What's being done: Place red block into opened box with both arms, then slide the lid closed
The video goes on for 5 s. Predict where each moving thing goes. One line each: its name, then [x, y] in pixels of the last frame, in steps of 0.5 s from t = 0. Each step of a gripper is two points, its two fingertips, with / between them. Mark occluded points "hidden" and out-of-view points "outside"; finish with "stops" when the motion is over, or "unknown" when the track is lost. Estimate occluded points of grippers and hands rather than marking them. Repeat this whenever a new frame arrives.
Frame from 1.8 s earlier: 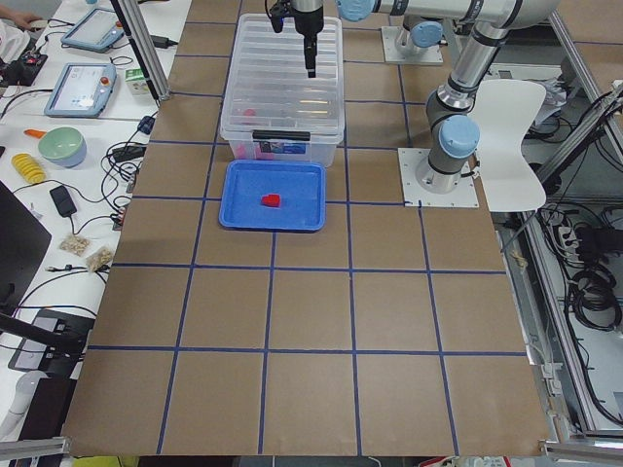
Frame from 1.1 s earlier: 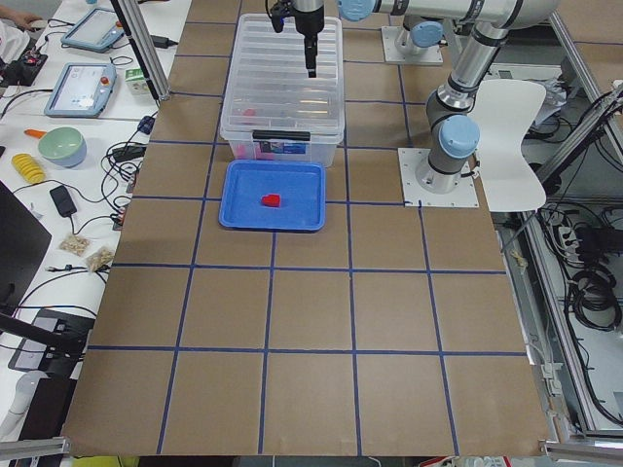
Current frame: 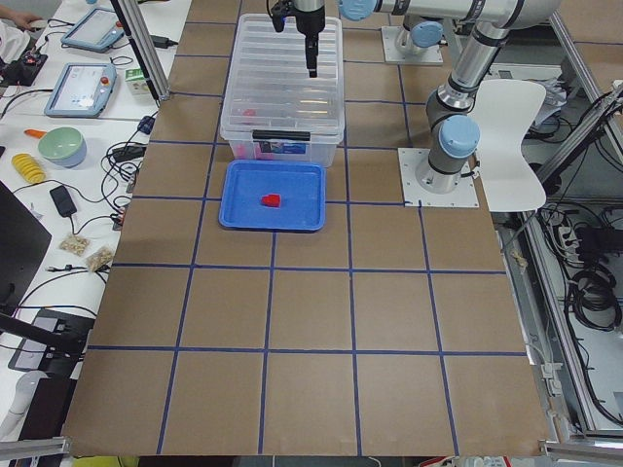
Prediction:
clear plastic lid: [285, 72] [285, 72] [285, 72] [285, 71] [285, 71] [285, 70] [285, 65] [286, 59] [286, 54] [287, 49] [287, 44]
robot's left gripper: [314, 78]/[315, 59] [314, 78]/[315, 59] [314, 78]/[316, 59] [315, 78]/[316, 59] [314, 78]/[315, 59] [314, 78]/[315, 59] [314, 79]/[315, 59] [314, 78]/[315, 59] [311, 97]/[311, 75] [302, 133]/[306, 108] [294, 160]/[298, 135]
robot's right gripper: outside outside outside [291, 13]/outside [290, 25]/[291, 12] [289, 25]/[290, 13] [289, 24]/[289, 14] [288, 18]/[288, 9] [289, 13]/[289, 3] [290, 8]/outside [290, 4]/outside

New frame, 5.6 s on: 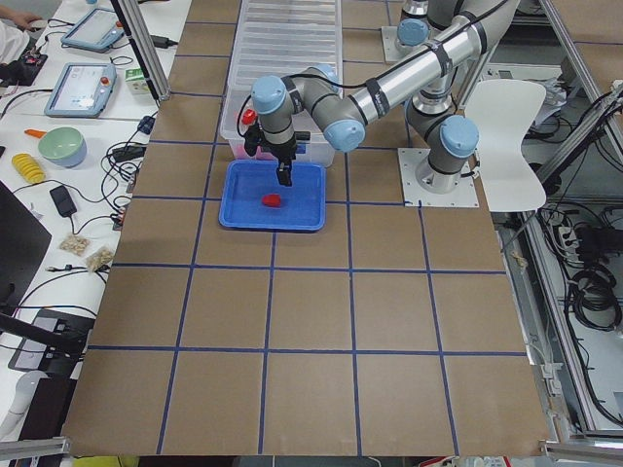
red block: [271, 200] [271, 200] [271, 200] [271, 201] [271, 202] [272, 202] [263, 194] [254, 185] [247, 145] [247, 114] [257, 106]
robot's left gripper: [289, 183]/[293, 159] [285, 196]/[288, 172] [279, 209]/[282, 186] [280, 214]/[282, 191] [279, 217]/[281, 194] [280, 213]/[281, 200] [275, 206]/[276, 197] [265, 193]/[266, 184] [257, 155]/[259, 146] [261, 116]/[262, 107] [270, 114]/[270, 107]

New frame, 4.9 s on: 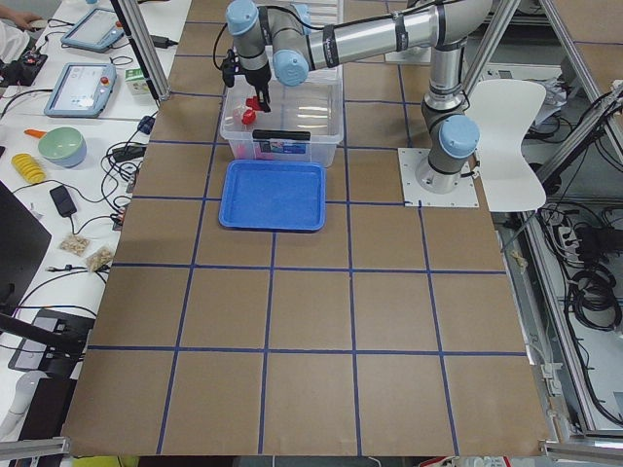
red block: [255, 103] [263, 114] [269, 126] hidden hidden hidden hidden hidden hidden hidden hidden
robot's left gripper: [267, 111]/[267, 103] [278, 126]/[278, 118] [282, 135]/[281, 127] [282, 140]/[282, 133] [284, 141]/[284, 134] [286, 142]/[286, 135] [286, 145]/[285, 128] [279, 134]/[279, 114] [275, 108]/[274, 88] [291, 84]/[291, 64] [310, 80]/[309, 60]

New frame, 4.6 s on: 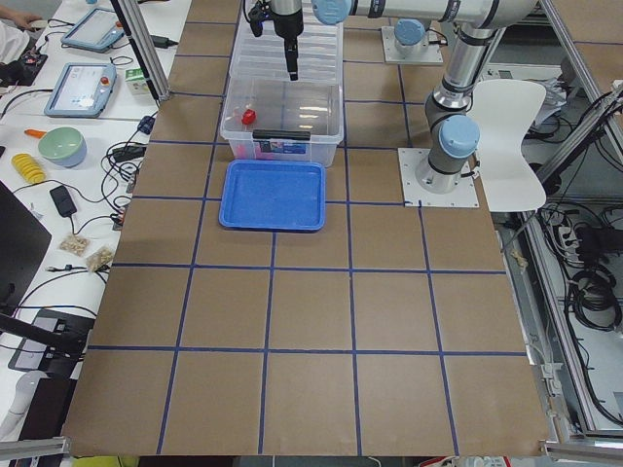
clear plastic lid: [289, 30] [289, 30] [289, 30] [289, 30] [289, 31] [288, 39] [288, 49] [286, 62] [286, 69] stops
robot's left gripper: [294, 81]/[294, 62] [313, 80]/[312, 61] [321, 83]/[320, 63] stops
robot's right gripper: outside outside outside outside outside outside [297, 2]/outside [293, 12]/[294, 0] [293, 18]/[295, 6] [289, 11]/outside outside

